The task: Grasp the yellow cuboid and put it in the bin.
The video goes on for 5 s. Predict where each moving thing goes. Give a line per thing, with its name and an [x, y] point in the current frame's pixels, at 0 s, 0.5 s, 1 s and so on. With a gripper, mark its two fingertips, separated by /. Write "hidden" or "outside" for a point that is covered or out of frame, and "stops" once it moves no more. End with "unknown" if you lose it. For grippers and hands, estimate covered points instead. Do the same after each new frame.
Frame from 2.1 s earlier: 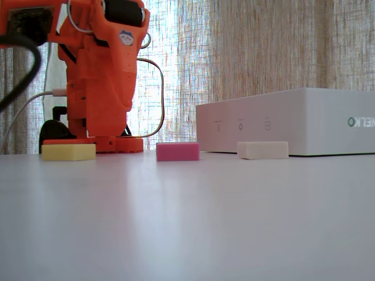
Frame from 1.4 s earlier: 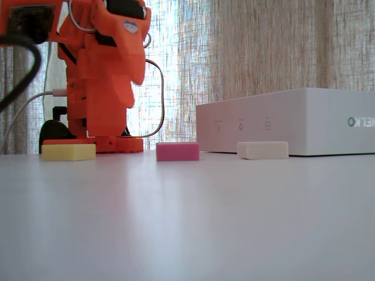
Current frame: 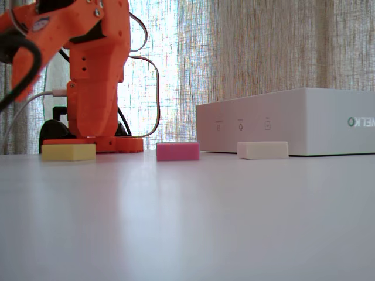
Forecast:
yellow cuboid: [69, 152] [61, 152] [53, 153] [47, 153] [48, 153] [49, 153] [49, 153] [49, 152] [47, 125] hidden [295, 79]
orange robot gripper: [19, 100]/[98, 135] [40, 110]/[111, 136] [60, 121]/[123, 138] [73, 132]/[128, 141] [56, 148]/[106, 149] [41, 161]/[85, 155] [31, 161]/[74, 156] [39, 160]/[67, 155] [40, 131]/[66, 125] outside [278, 90]/[313, 78]

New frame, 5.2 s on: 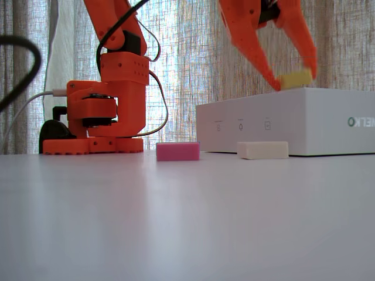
orange robot gripper: [278, 90]/[313, 78] outside outside outside outside [179, 101]/[177, 102] stops

